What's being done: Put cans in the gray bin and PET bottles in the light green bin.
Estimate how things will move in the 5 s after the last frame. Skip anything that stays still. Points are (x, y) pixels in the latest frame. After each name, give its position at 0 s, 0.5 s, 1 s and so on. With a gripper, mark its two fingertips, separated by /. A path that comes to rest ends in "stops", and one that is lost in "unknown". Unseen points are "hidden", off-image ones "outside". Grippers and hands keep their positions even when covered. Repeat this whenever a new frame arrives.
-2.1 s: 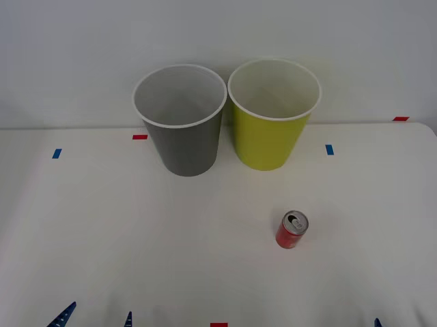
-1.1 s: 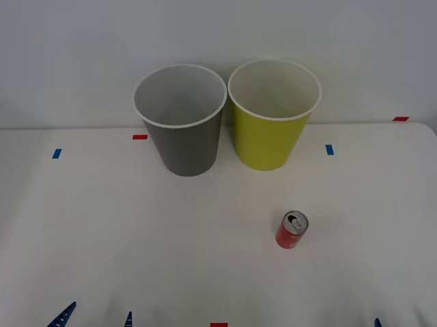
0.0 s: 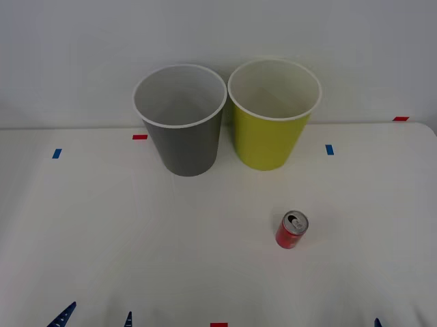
robot's right gripper: (380, 321)/outside (380, 321)/outside (379, 321)/(436, 321) (355, 311)/(410, 307) (314, 278)/(364, 267) (294, 262)/(340, 252) (286, 242)/(329, 232) (280, 235)/(323, 223) (270, 224)/(311, 212) (272, 221)/(306, 210) (286, 215)/(289, 214)

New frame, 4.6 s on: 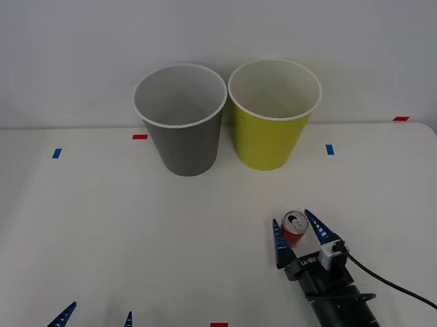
red soda can: (292, 230) (291, 221) (290, 213) (296, 198) (300, 183) (266, 135) (231, 87) (207, 50) (192, 39) (187, 39) (182, 41)
robot's right gripper: (276, 219)/(303, 211) (286, 215)/(288, 214) (283, 199)/(284, 198) (288, 185)/(289, 184) (289, 169)/(291, 168) (261, 120)/(262, 119) (217, 73)/(218, 73) (192, 33)/(194, 33) (180, 20)/(182, 20) (172, 26)/(173, 25) (172, 29)/(174, 29)

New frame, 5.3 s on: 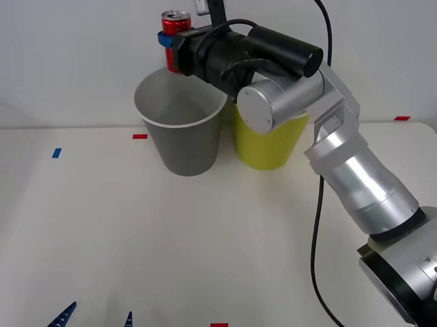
robot's right gripper: (163, 30)/(165, 29) (151, 35)/(173, 27) (137, 37)/(183, 21) (134, 3)/outside (206, 32)/(254, 12) (277, 87)/(326, 67) (319, 146)/(370, 131) (327, 158)/(378, 150) (322, 170)/(372, 163) (333, 218)/(383, 209) (353, 269)/(405, 260)

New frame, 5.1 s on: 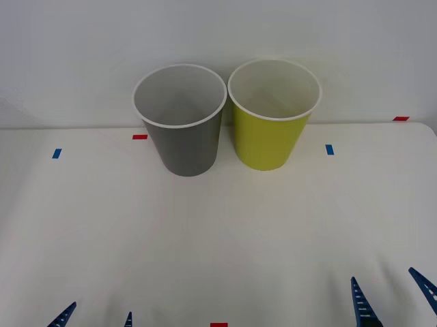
robot's right gripper: (355, 277)/(408, 267) (367, 310)/(423, 302) (365, 313)/(420, 305) stops

